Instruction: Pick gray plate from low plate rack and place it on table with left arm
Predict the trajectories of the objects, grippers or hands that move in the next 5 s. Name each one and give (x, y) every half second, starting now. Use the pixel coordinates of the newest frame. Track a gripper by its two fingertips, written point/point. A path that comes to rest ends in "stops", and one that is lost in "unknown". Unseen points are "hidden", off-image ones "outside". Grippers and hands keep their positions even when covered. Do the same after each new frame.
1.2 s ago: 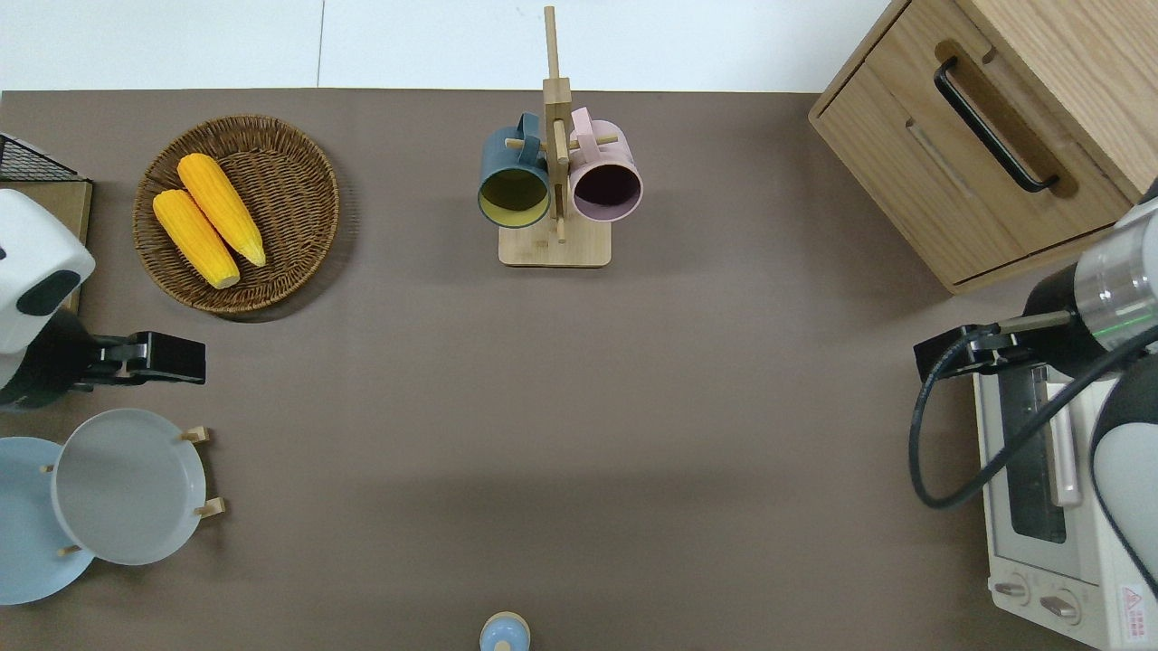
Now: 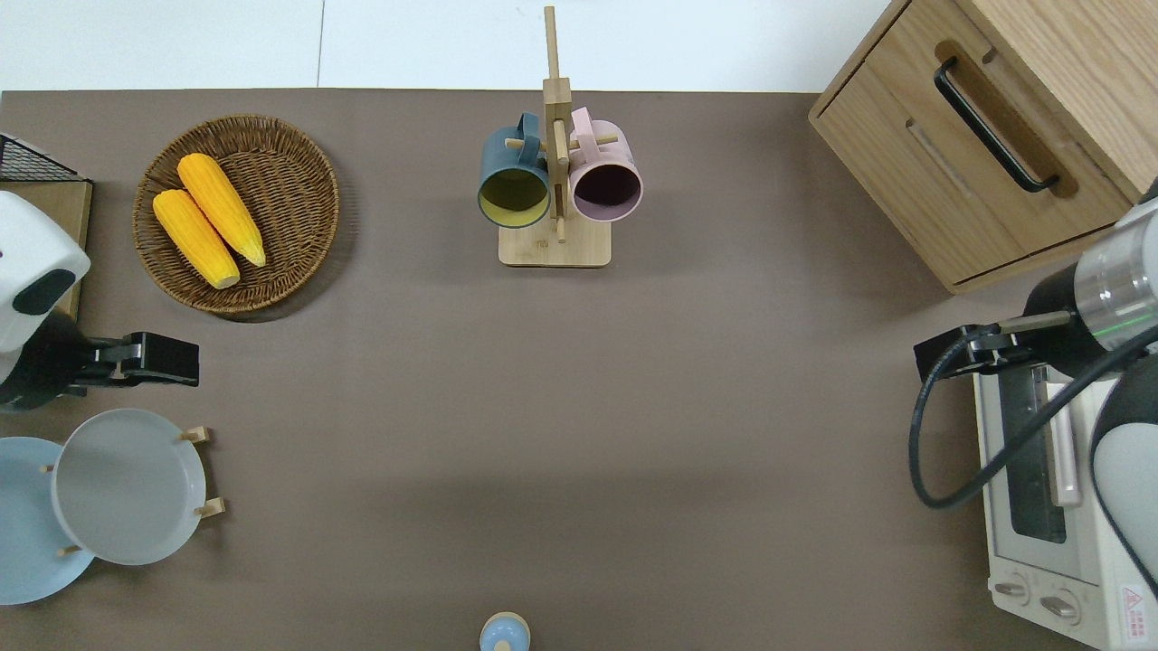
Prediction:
gray plate: (128, 486) (128, 486) (128, 486) (128, 486) (128, 486) (128, 486) (128, 486) (127, 486) (105, 475) (95, 473) (89, 472)
left gripper: (197, 363)/(195, 371) (145, 397)/(141, 406) (101, 445)/(96, 452) (102, 462)/(96, 469) (101, 472)/(93, 478) (84, 473)/(80, 479) (76, 472)/(74, 479) (76, 470)/(74, 478) (52, 462)/(50, 469) (35, 460)/(34, 468) (20, 459)/(18, 467)

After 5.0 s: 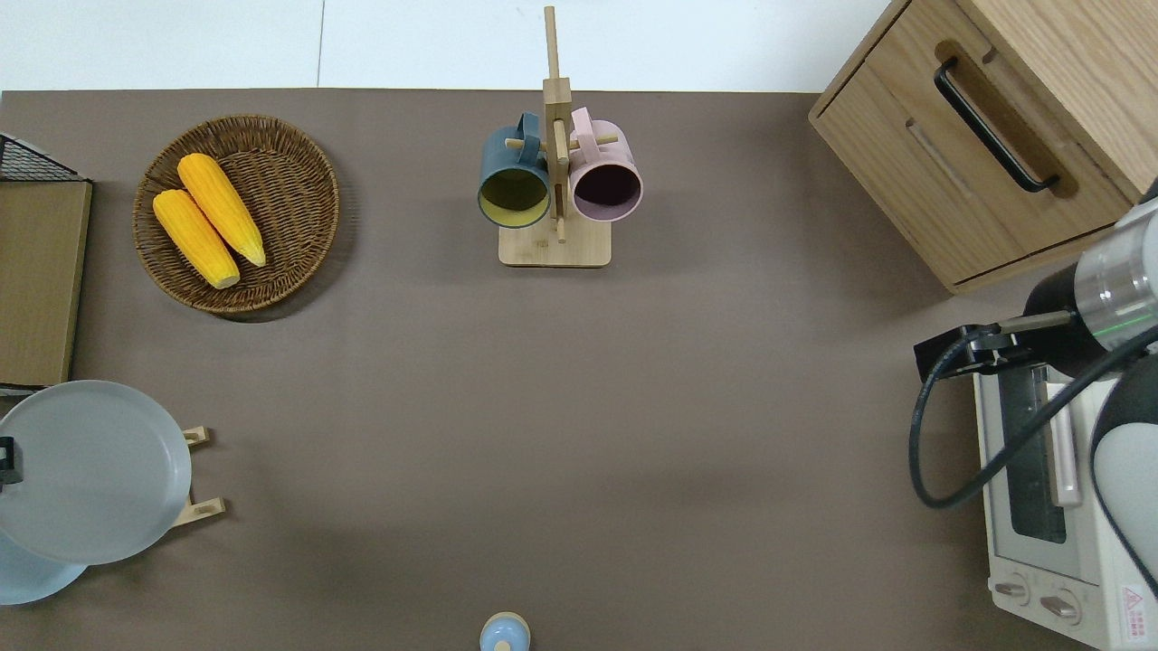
gray plate: (89, 472) (129, 474) (219, 476) (265, 467) (311, 458) (352, 449) (375, 444) (385, 437) stops
left gripper: (20, 459)/(18, 467) (56, 465)/(53, 472) (143, 467)/(137, 474) (197, 458)/(192, 465) (252, 448)/(246, 456) (301, 440)/(295, 447) (331, 431)/(325, 439) (348, 425)/(334, 435) (339, 412)/(325, 422) (273, 389)/(264, 397) (189, 362)/(186, 369)

